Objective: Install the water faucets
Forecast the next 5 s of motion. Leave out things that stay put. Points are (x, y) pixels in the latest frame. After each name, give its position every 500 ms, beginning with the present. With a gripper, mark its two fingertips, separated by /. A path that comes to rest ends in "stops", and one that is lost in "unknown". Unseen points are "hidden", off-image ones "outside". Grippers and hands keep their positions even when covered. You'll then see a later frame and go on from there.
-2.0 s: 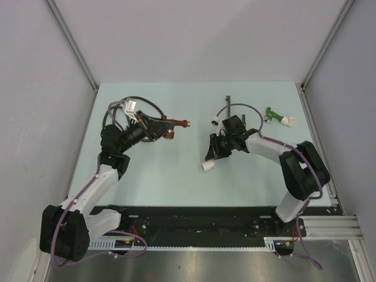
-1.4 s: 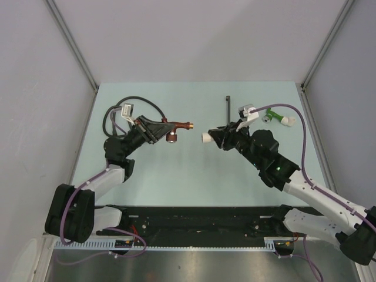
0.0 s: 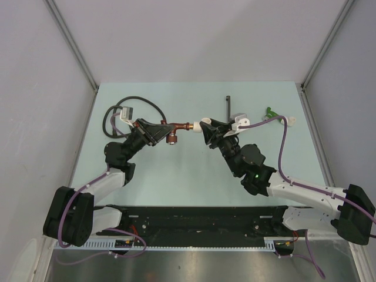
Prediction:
reddish-brown faucet: (176, 129) (176, 129) (177, 130) (176, 129) (176, 129) (176, 129) (176, 129) (177, 129) (179, 130) (181, 132) (182, 133)
robot's left gripper: (174, 125)/(174, 125) (175, 125)/(174, 125) (176, 126)/(175, 126) (175, 125)/(175, 125) (175, 125)/(174, 125) (175, 125)/(174, 125) (175, 125)/(174, 125) (176, 125)/(176, 126) (178, 126)/(178, 127) (181, 128)/(181, 129) (183, 129)/(183, 130)

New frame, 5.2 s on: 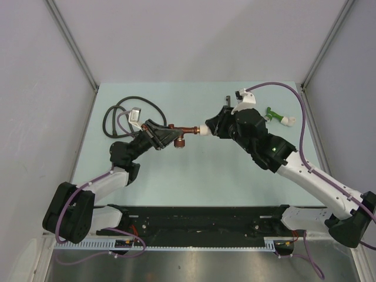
reddish-brown faucet: (183, 133) (184, 135) (187, 137) (188, 140) (189, 142) (189, 142) (185, 140) (179, 137) (172, 136) (170, 137) (169, 138)
white plastic elbow fitting: (207, 129) (209, 131) (211, 134) (214, 138) (215, 141) (215, 142) (212, 139) (205, 133) (198, 131) (196, 132) (195, 135)
robot's left gripper: (183, 130)/(183, 131) (184, 131)/(184, 132) (188, 135)/(188, 136) (188, 136)/(188, 137) (190, 139)/(190, 140) (191, 139)/(191, 140) (186, 135)/(186, 135) (178, 131)/(177, 131) (171, 131)/(170, 130) stops
robot's right gripper: (207, 122)/(213, 122) (208, 123)/(213, 123) (202, 122)/(215, 124) (200, 122)/(216, 123) (205, 116)/(225, 116) (212, 140)/(229, 125) (210, 157)/(223, 136) (205, 160)/(215, 136) (199, 155)/(206, 131) (193, 150)/(199, 128) (192, 145)/(198, 126)

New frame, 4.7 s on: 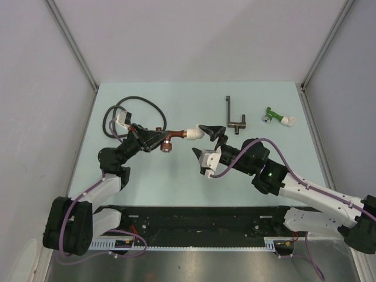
reddish-brown faucet: (170, 137) (169, 139) (168, 141) (166, 144) stops
white plastic elbow fitting: (196, 133) (195, 136) (193, 140) (193, 145) (193, 146) (193, 146) (193, 148) stops
robot's left gripper: (169, 132)/(168, 132) (170, 134)/(168, 133) (168, 136)/(167, 136) (166, 139)/(165, 140) stops
robot's right gripper: (192, 147)/(198, 126) (193, 141)/(196, 130) (191, 145)/(192, 136) (190, 149)/(192, 140) (191, 153)/(197, 130) (187, 156)/(192, 134) (185, 150)/(187, 141) (186, 152)/(187, 145) (190, 146)/(197, 133) (191, 164)/(201, 140) (190, 157)/(199, 136)

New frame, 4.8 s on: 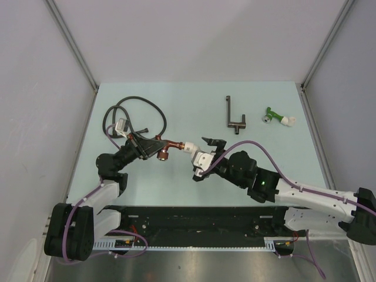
robot's right gripper: (192, 160)/(202, 138) (186, 155)/(193, 137) (185, 154)/(190, 142) (186, 149)/(190, 141) (189, 147)/(196, 138) (189, 160)/(197, 138) (183, 157)/(190, 137) (183, 153)/(185, 144) (183, 150)/(184, 146) (190, 141)/(198, 130) (183, 166)/(191, 144)

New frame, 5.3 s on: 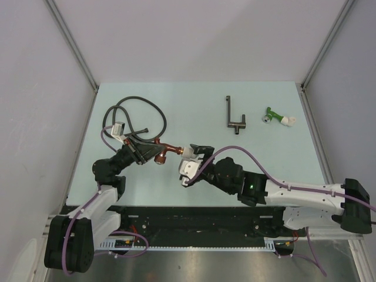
robot's right gripper: (183, 164)/(190, 144) (182, 158)/(186, 147) (182, 159)/(184, 151) (183, 156)/(184, 151) (186, 161)/(195, 140) (181, 166)/(188, 146) (183, 157)/(188, 146) (180, 160)/(185, 148) (180, 157)/(183, 150) (189, 160)/(198, 137) (183, 167)/(190, 143)

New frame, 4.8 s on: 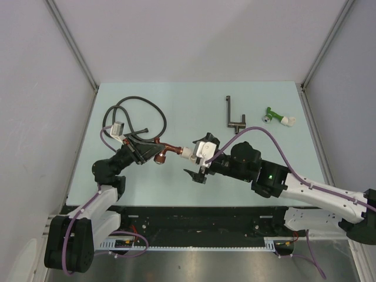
robot's right gripper: (185, 168)/(193, 142) (181, 160)/(186, 146) (181, 155)/(184, 146) (179, 154)/(180, 151) (187, 153)/(194, 135) (180, 170)/(189, 148) (179, 163)/(188, 145) (180, 161)/(184, 149) (179, 160)/(180, 155) (183, 157)/(187, 149) (183, 166)/(192, 146)

